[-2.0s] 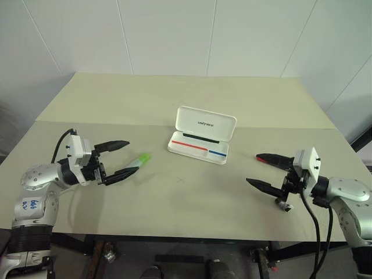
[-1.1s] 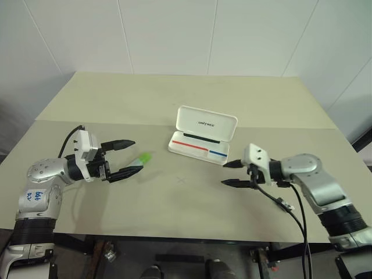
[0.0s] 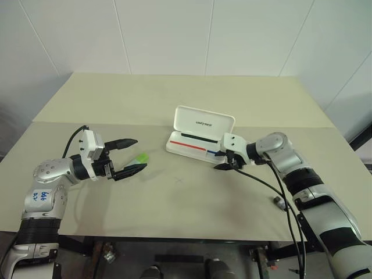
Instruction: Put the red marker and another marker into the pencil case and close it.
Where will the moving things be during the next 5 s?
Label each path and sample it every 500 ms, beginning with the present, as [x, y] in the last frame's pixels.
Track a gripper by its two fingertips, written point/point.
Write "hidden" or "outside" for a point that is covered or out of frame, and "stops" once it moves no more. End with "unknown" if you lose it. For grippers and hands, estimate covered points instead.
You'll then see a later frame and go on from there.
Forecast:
white pencil case: [202, 135] [201, 134] [201, 138] [208, 165] [207, 167] stops
left gripper: [138, 141]/[147, 164] [137, 136]/[147, 160] [135, 137]/[145, 160] [130, 142]/[139, 166] [131, 143]/[140, 167] [132, 143]/[141, 167] [133, 144]/[141, 168] [134, 144]/[141, 169] [147, 147]/[153, 174] [161, 150]/[164, 178] [157, 149]/[161, 177]
right gripper: [214, 155]/[213, 167] [216, 159]/[214, 163] [220, 163]/[219, 169] [230, 192]/[229, 198] [228, 192]/[229, 199] [232, 184]/[233, 198] [241, 174]/[242, 195] [254, 160]/[253, 185] [262, 159]/[259, 178] [269, 158]/[264, 170] [265, 161]/[263, 165]

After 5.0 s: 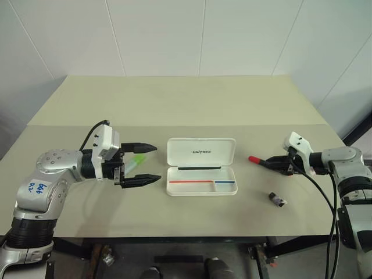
black marker with red cap: [271, 166] [271, 154] [251, 160] [226, 167] [201, 173] stops
left gripper: [157, 149]/[161, 177] [153, 147]/[157, 174] [146, 150]/[150, 177] [139, 153]/[144, 179] [132, 156]/[138, 182] [133, 155]/[140, 181] [133, 155]/[141, 180] [125, 156]/[134, 180] [113, 158]/[124, 176] [120, 163]/[130, 177] [125, 167]/[130, 174]
right gripper: [265, 161]/[263, 165] [267, 148]/[266, 154] [245, 155]/[244, 161] [219, 161]/[218, 167] [194, 168]/[192, 174] [195, 167]/[196, 180] [199, 165]/[201, 189] [214, 158]/[216, 189] [233, 151]/[233, 184] [236, 148]/[235, 181] [235, 146]/[232, 179]

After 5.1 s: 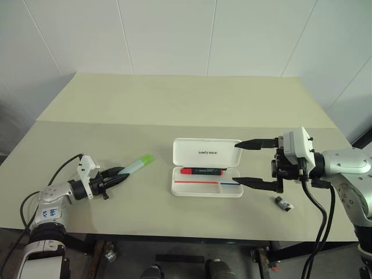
translucent marker with green cap: [135, 166] [142, 173] [171, 176] [194, 181] [199, 186] stops
small black and grey eraser: [283, 203] [283, 203] [283, 203] [283, 203] [283, 203] [283, 203] [283, 203] [283, 203] [283, 202] [263, 189] [239, 174]
left gripper: [126, 168]/[130, 174] [130, 171]/[132, 181] [158, 172]/[160, 183] [182, 176]/[183, 186] [188, 179]/[188, 190] [190, 176]/[190, 195] [189, 169]/[188, 195] [177, 164]/[175, 191] [166, 159]/[163, 187] stops
right gripper: [234, 145]/[232, 178] [244, 156]/[240, 184] [248, 164]/[244, 192] [251, 168]/[245, 196] [249, 167]/[242, 196] [251, 166]/[242, 194] [256, 170]/[247, 194] [267, 182]/[260, 198] [277, 194]/[272, 202] [259, 184]/[256, 191] [234, 168]/[232, 177]

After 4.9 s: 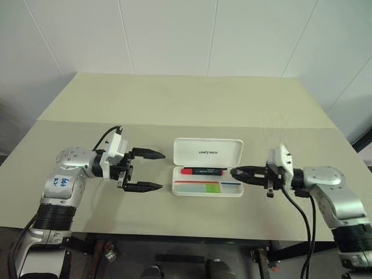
white pencil case: [207, 168] [207, 168] [207, 168] [207, 168] [207, 168] [207, 168] [208, 170] [209, 171] [209, 180] stops
small black and grey eraser: [239, 173] [236, 179] [233, 185] [230, 189] [230, 189] [230, 189] [230, 189] [230, 189] [230, 189] hidden hidden
left gripper: [166, 157]/[163, 186] [165, 157]/[163, 185] [164, 156]/[162, 184] [162, 155]/[160, 183] [156, 158]/[156, 163] [160, 139]/[161, 141] [170, 141]/[169, 144] [180, 144]/[178, 146] [186, 167]/[186, 169] [194, 186]/[194, 188] [194, 184]/[194, 186]
right gripper: [234, 169]/[232, 176] [233, 164]/[232, 178] [233, 159]/[232, 181] [237, 156]/[235, 184] [249, 157]/[246, 183] [252, 155]/[248, 181] [253, 154]/[248, 180] [253, 153]/[248, 180] [261, 156]/[255, 182] [260, 160]/[252, 185] [258, 159]/[250, 184]

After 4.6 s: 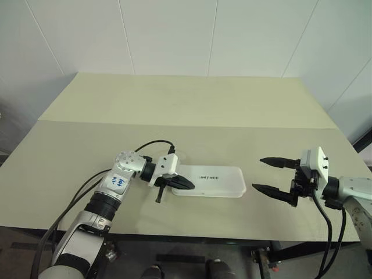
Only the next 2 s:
left gripper: [194, 186]/[194, 188] [194, 183]/[194, 186] [187, 175]/[188, 178] [158, 150]/[161, 159] [141, 146]/[147, 170]
right gripper: [259, 160]/[252, 185] [258, 159]/[250, 184] [256, 158]/[248, 183] [256, 156]/[248, 180] [258, 150]/[251, 174]

